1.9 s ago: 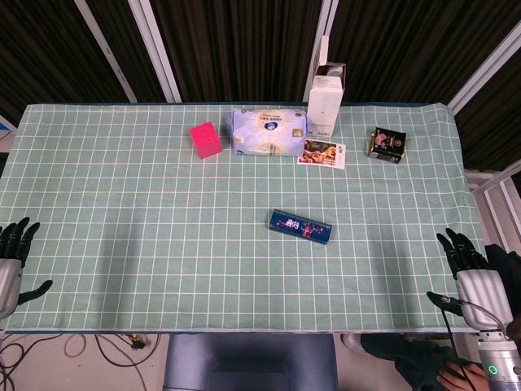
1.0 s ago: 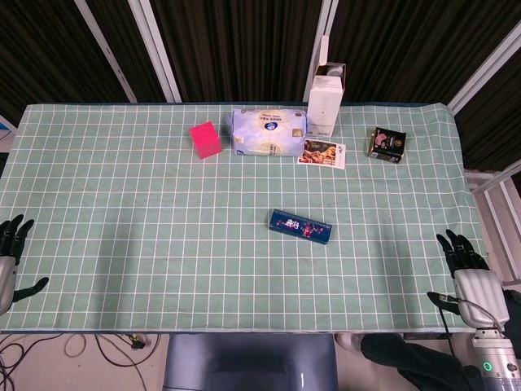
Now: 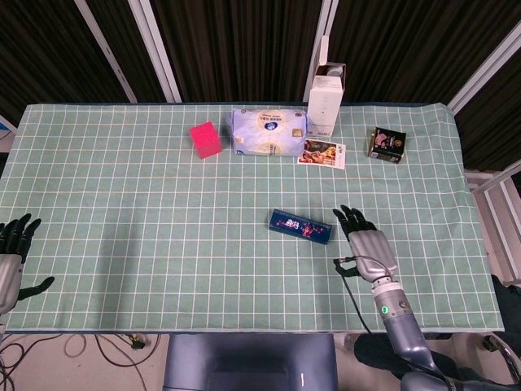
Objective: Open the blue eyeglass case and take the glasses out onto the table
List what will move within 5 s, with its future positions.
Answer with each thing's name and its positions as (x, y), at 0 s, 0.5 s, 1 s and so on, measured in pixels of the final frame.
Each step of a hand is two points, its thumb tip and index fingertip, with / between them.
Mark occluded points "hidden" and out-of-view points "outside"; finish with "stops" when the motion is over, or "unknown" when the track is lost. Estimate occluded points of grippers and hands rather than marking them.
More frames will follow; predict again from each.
blue eyeglass case: (300, 226) (300, 226) (300, 226) (300, 226) (300, 226) (300, 226) (301, 226) (301, 226) (302, 226) (302, 218) (301, 215)
right robot hand: (335, 261)/(333, 209) (289, 259)/(283, 204) (275, 247)/(273, 198) (274, 239)/(268, 200) (274, 236)/(270, 203) (278, 236)/(274, 203) (278, 236)/(273, 204) (278, 236)/(273, 207) (282, 234)/(277, 208) (292, 213)/(292, 188) (281, 229)/(275, 199)

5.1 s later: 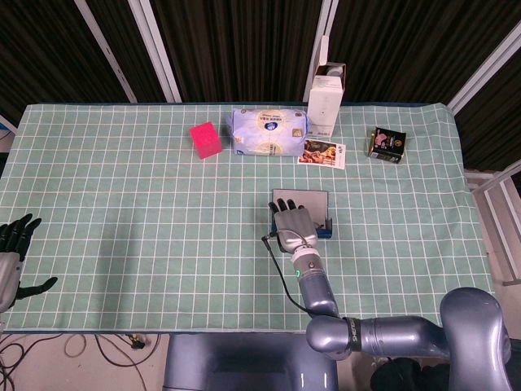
blue eyeglass case: (301, 214) (301, 215) (298, 217) (285, 239) (306, 253) (328, 251) stops
thin-framed glasses: (300, 226) (299, 226) (297, 228) (298, 241) (313, 242) (327, 238) stops
right robot hand: (278, 235)/(269, 203) (287, 245)/(281, 214) (287, 253)/(283, 229) (300, 273)/(295, 253) (334, 264)/(331, 247) (349, 253)/(349, 234) (344, 252)/(342, 228) (342, 237)/(341, 210) (335, 234)/(335, 211) (331, 231)/(331, 210) (331, 231)/(331, 211)

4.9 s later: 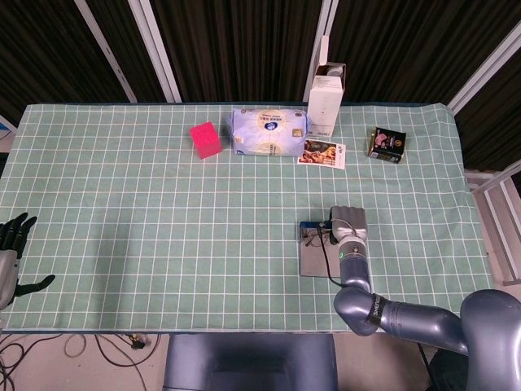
blue eyeglass case: (330, 250) (330, 250) (330, 250) (329, 252) (324, 245) (314, 236) (312, 231) (312, 229) (310, 228) (309, 222) (308, 210)
thin-framed glasses: (328, 238) (328, 238) (328, 239) (327, 239) (321, 233) (313, 226) (309, 223) (309, 226) (315, 255) (316, 262) (316, 262)
right robot hand: (331, 231)/(331, 211) (331, 231)/(331, 211) (330, 231)/(331, 212) (330, 232)/(331, 213) (323, 226)/(325, 206) (314, 220)/(316, 199) (311, 217)/(311, 199) (311, 215)/(310, 198) (310, 213)/(310, 197) (309, 208)/(309, 192) (305, 198)/(310, 165)

